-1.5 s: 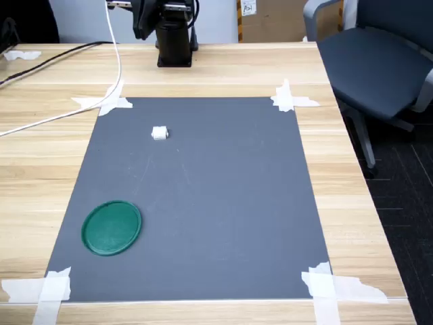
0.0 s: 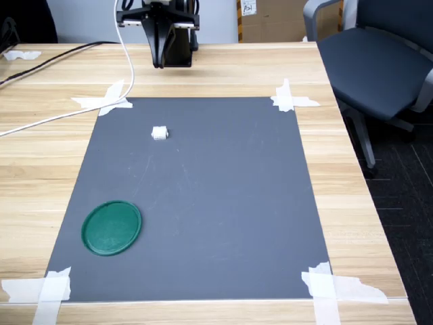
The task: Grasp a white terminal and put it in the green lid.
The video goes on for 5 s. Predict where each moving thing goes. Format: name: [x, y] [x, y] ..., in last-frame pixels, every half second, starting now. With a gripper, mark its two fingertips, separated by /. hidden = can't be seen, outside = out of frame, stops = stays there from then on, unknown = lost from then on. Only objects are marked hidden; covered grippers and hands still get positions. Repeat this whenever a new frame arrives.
gripper: [160, 68]/[160, 68] [154, 67]/[154, 67] [148, 68]/[148, 68] [153, 75]/[153, 75] [162, 81]/[149, 85] [170, 90]/[139, 97] [165, 99]/[133, 107] [167, 112]/[138, 122] [173, 122]/[145, 134] [173, 127]/[147, 139] [166, 131]/[149, 139]

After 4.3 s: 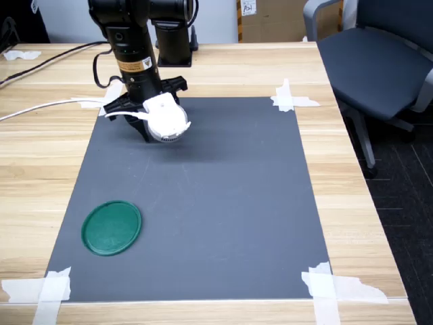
white terminal block: hidden hidden [141, 142] [121, 164] hidden hidden hidden hidden [112, 215] stops
gripper: [173, 126]/[146, 139] [168, 130]/[152, 137] [154, 138]/[134, 146] [137, 148]/[112, 156] [123, 188]/[97, 198] [123, 204]/[100, 214] [124, 208]/[101, 219] [127, 208]/[94, 221] [73, 161]/[67, 162] [99, 65]/[99, 65] [147, 35]/[147, 35]

